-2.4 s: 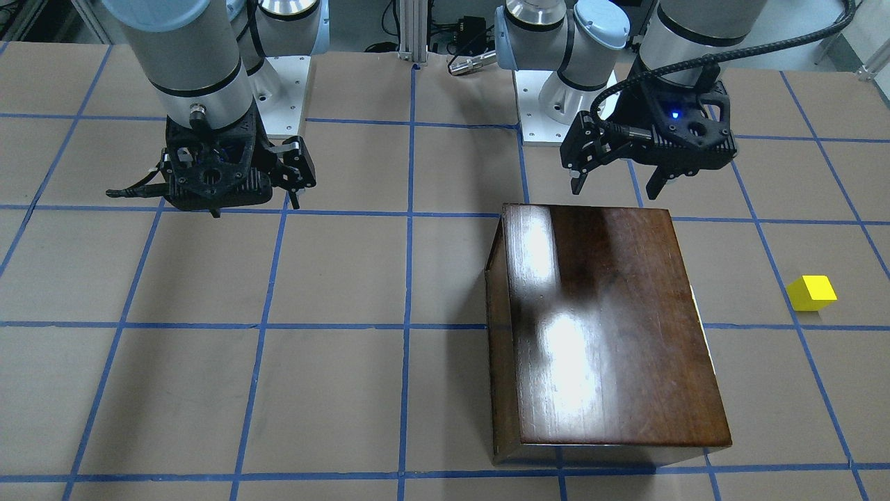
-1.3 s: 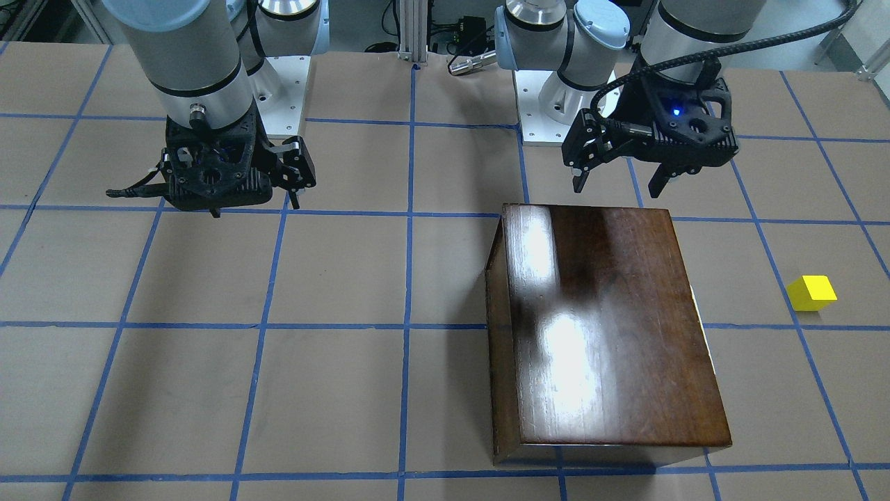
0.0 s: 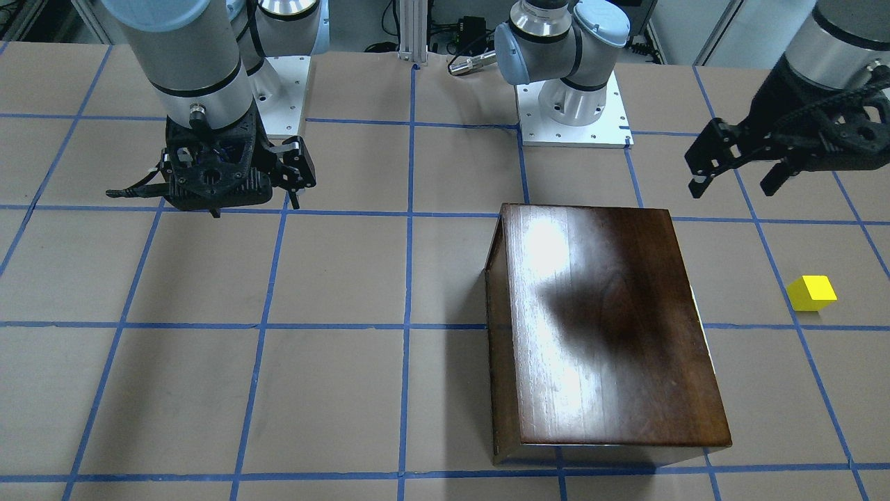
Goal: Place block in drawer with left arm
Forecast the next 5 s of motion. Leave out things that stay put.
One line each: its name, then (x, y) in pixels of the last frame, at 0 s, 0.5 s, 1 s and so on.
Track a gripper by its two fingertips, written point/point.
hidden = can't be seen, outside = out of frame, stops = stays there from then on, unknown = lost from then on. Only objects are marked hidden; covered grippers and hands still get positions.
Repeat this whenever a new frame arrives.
light wooden drawer with dark front: (613, 333) (613, 333) (613, 333) (613, 333) (613, 333) (613, 333) (614, 333) (615, 333) (617, 333) (637, 333) (657, 333)
robot's left gripper: (759, 192)/(693, 193) (834, 193)/(773, 194) (820, 235)/(769, 233) (773, 296)/(732, 284) (740, 323)/(707, 310) (722, 332)/(692, 320) (712, 340)/(682, 328) (710, 344)/(680, 333) (716, 343)/(686, 332) (737, 338)/(709, 330) (761, 329)/(734, 322)

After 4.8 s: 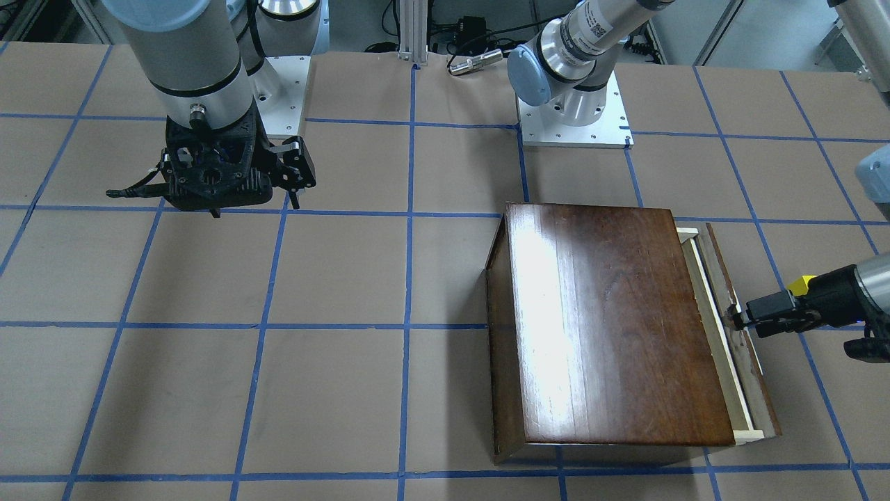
light wooden drawer with dark front: (651, 333) (669, 333) (687, 333) (702, 333) stops
robot's left gripper: (755, 332)/(727, 325) (778, 325)/(752, 318) (798, 324)/(771, 316) (817, 314)/(786, 307) (848, 273)/(810, 265) (860, 190)/(814, 181) (810, 168)/(757, 164) (713, 185)/(651, 186) (649, 204)/(583, 209) (646, 206)/(579, 209) (654, 206)/(586, 206)

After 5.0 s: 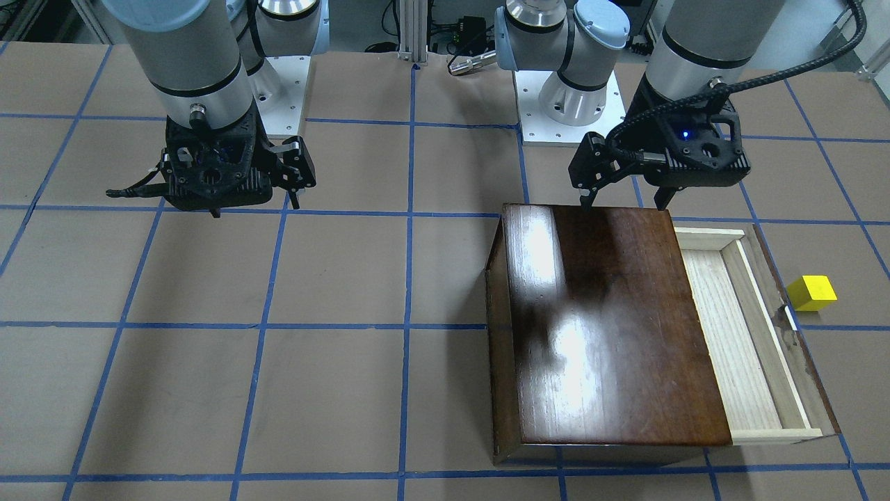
robot's left gripper: (654, 206)/(586, 206) (682, 200)/(614, 200) (780, 199)/(713, 189) (859, 196)/(798, 172) (883, 225)/(830, 190) (876, 270)/(840, 229) (850, 296)/(827, 254) (830, 308)/(810, 267) (818, 312)/(800, 271) (812, 315)/(795, 274) (806, 309)/(795, 283)

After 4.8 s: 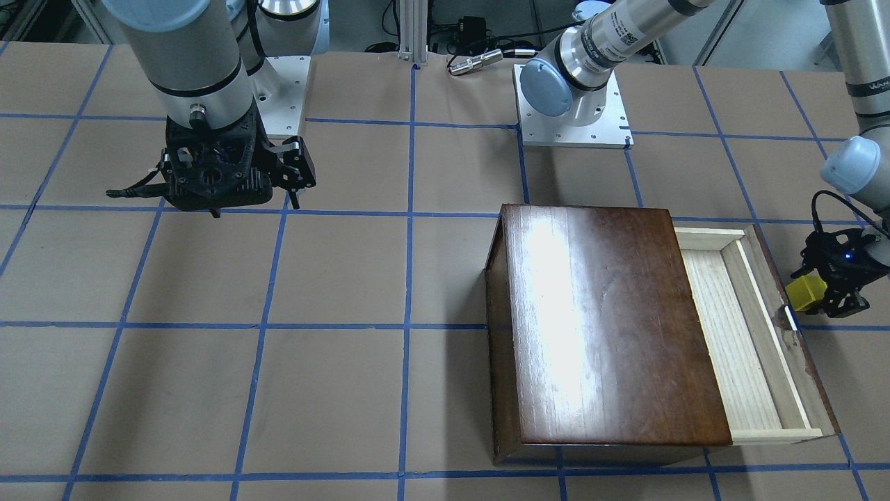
yellow block: (807, 291) (814, 288) (835, 274) (872, 240) (828, 255) (784, 270) (741, 284) (730, 298) (719, 310) stops
robot's left gripper: (809, 313)/(794, 278) (810, 308)/(799, 284) (844, 289)/(831, 264) outside/(874, 225) (869, 255)/(849, 227) (774, 290)/(759, 259) (732, 313)/(722, 281) (717, 326)/(708, 296) (718, 331)/(707, 292) (740, 284)/(722, 229) (760, 209)/(724, 156)

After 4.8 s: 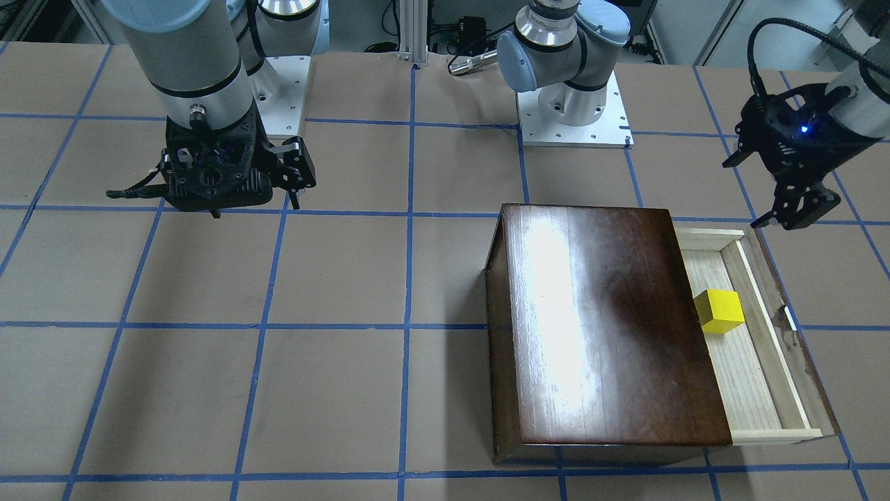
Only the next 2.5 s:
robot's left gripper: (753, 226)/(727, 171) (775, 195)/(716, 155) (718, 205)/(648, 182) (656, 193)/(587, 190) (647, 185)/(580, 189) (646, 185)/(579, 189)

